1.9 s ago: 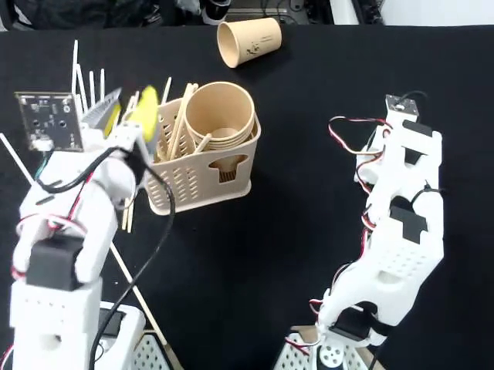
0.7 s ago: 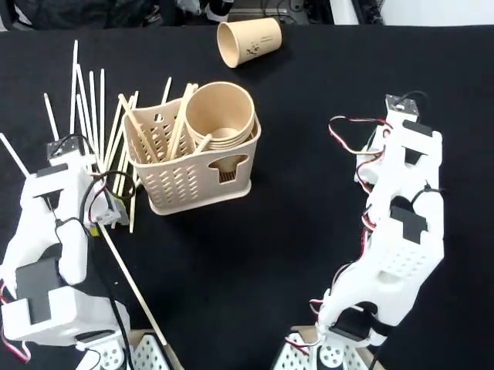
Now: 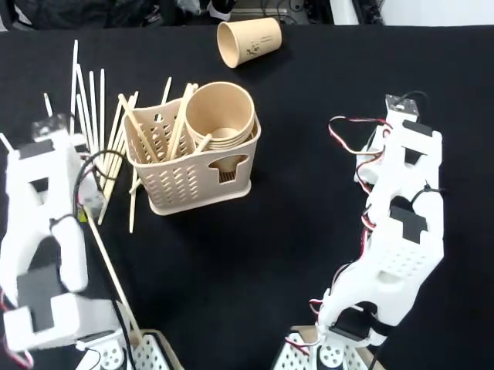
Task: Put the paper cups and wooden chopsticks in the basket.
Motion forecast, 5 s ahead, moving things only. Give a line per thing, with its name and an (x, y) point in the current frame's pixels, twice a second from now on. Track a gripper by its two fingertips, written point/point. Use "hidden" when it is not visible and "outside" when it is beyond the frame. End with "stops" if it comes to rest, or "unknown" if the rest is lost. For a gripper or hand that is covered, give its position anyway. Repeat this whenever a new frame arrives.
wooden chopstick: (111, 269) (73, 187) (108, 72) (136, 114) (143, 158) (143, 158) (143, 158) (143, 158) (143, 158) (144, 158) (149, 156)
wooden chopstick: (31, 181) (31, 181) hidden hidden (31, 181) (33, 180) (39, 176) hidden (12, 128) (54, 102) (90, 117)
left gripper: (81, 219)/(89, 214) (25, 133)/(34, 130) (45, 38)/(58, 32) (94, 57)/(107, 54) (69, 99)/(115, 88) (4, 139)/(32, 125) (15, 165)/(42, 156) (9, 154)/(18, 150) (8, 116)/(14, 111) (44, 88)/(57, 84) (65, 99)/(88, 94)

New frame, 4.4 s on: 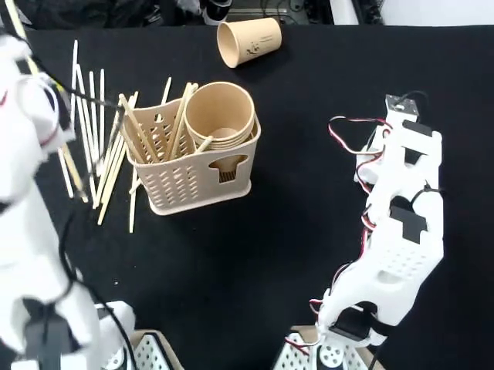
wooden chopstick: (143, 158) (148, 157) (153, 155) (162, 156) (182, 162) stops
wooden chopstick: (46, 99) (83, 114) (119, 129) (149, 141) stops
wooden chopstick: (59, 146) (59, 146) (59, 146) (59, 146) (59, 146) (59, 146) hidden hidden (48, 121) (96, 130) (145, 139)
left gripper: (40, 86)/(51, 82) (61, 97)/(82, 92) (81, 107)/(112, 102) (81, 118)/(118, 110) (17, 133)/(50, 119) (40, 154)/(69, 145) (41, 148)/(52, 144) (29, 119)/(41, 115) (36, 102)/(52, 98) (73, 104)/(97, 101) (111, 106)/(142, 103)

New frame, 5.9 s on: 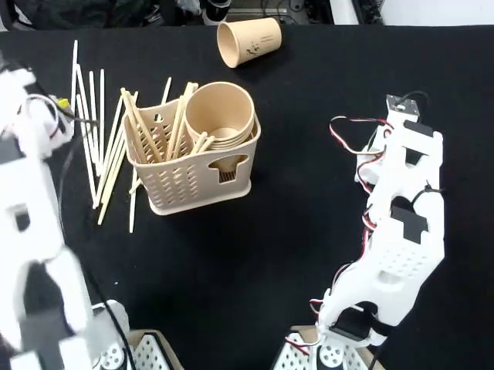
wooden chopstick: (86, 114) (86, 114) (86, 114) hidden (52, 50) (73, 51) (105, 53) (143, 108) (164, 143) stops
wooden chopstick: (86, 150) hidden hidden (76, 154) stops
left gripper: (31, 108)/(65, 100) (51, 124)/(77, 119) (71, 140)/(90, 137) (60, 131)/(69, 128) (54, 116)/(63, 113) (81, 108)/(91, 106) (119, 105)/(130, 104) (113, 108)/(135, 101) (54, 97)/(86, 91) (41, 111)/(75, 106) (68, 133)/(98, 127)

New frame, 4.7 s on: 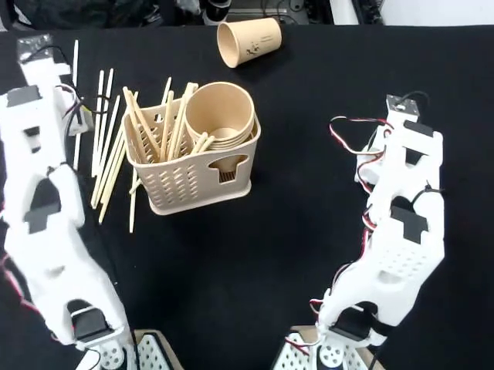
wooden chopstick: (151, 140) (151, 140) (151, 140) (151, 140) (151, 140) (151, 140) (151, 140) (153, 139) (161, 136) stops
wooden chopstick: (104, 121) (104, 121) hidden hidden (71, 87) (53, 55) (96, 63) (121, 88) (166, 140) stops
left gripper: (54, 126)/(87, 119) (77, 137)/(106, 133) (79, 129)/(88, 126) (75, 123)/(85, 121) (70, 117)/(79, 114) (62, 108)/(71, 106) (111, 115)/(121, 114) (101, 118)/(116, 113) (59, 120)/(88, 107) (56, 117)/(90, 110) (62, 131)/(93, 125)

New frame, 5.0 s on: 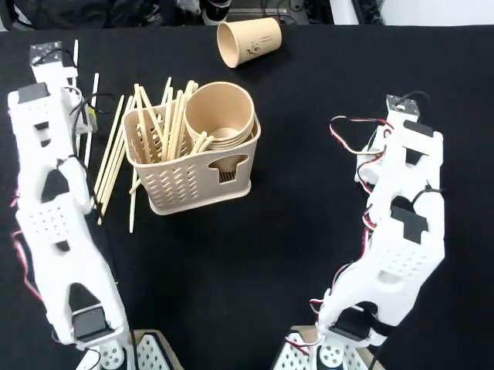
wooden chopstick: (90, 127) (85, 132) (79, 138) (75, 142) stops
wooden chopstick: (76, 154) (76, 159) (75, 164) (75, 168) stops
wooden chopstick: (74, 88) (64, 90) (54, 91) (46, 92) stops
left gripper: (62, 131)/(93, 125) (59, 130)/(82, 124) (56, 128)/(72, 124) (58, 126)/(68, 122) (79, 118)/(88, 116) (100, 111)/(108, 110) (69, 111)/(86, 108) (17, 117)/(47, 111) (25, 126)/(53, 117) (31, 133)/(52, 125) (32, 135)/(56, 126)

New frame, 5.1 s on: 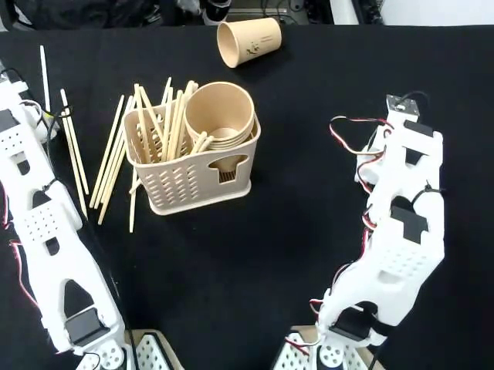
wooden chopstick: (75, 168) (75, 168) (75, 168) (75, 168) (73, 165) (72, 162) (63, 160) (50, 158) hidden hidden hidden
wooden chopstick: (46, 92) hidden hidden (59, 171) (58, 172) (58, 174) hidden hidden hidden hidden hidden
left gripper: (32, 135)/(57, 126) (43, 133)/(52, 129) (45, 160)/(56, 156) (57, 194)/(68, 190) (49, 177)/(69, 172) (40, 160)/(69, 153) (35, 151)/(59, 145) (31, 149)/(43, 144) (18, 112)/(28, 107) (44, 76)/(53, 72) (66, 55)/(74, 53)

